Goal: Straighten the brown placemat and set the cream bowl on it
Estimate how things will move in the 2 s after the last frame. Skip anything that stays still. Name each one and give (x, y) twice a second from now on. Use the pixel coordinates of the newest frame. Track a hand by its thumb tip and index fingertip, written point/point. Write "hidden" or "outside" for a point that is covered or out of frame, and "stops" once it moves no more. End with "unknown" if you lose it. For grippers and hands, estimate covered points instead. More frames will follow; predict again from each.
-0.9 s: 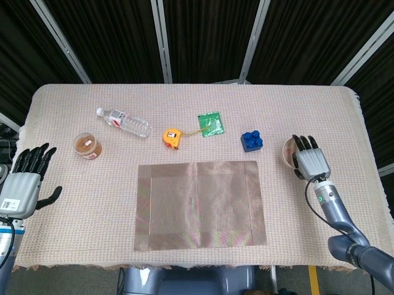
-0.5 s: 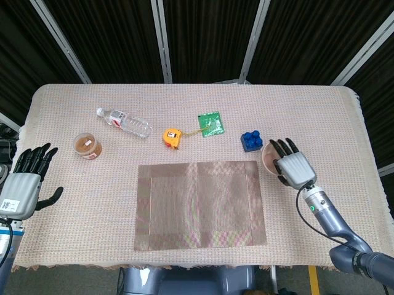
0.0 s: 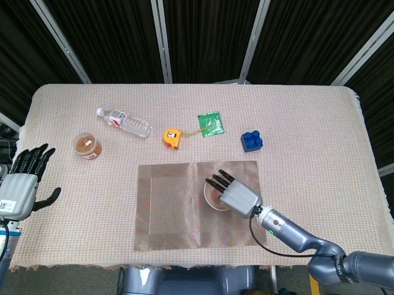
cream bowl: (221, 194) (199, 203) stops
left robot hand: (59, 188)/(54, 149) (58, 188)/(54, 149) (60, 190)/(55, 150) (63, 193)/(59, 154) (65, 195)/(61, 156)
right robot hand: (220, 197)/(206, 179) (199, 208)/(184, 192) (226, 205)/(204, 187) (285, 201)/(265, 170) (326, 201)/(314, 163)

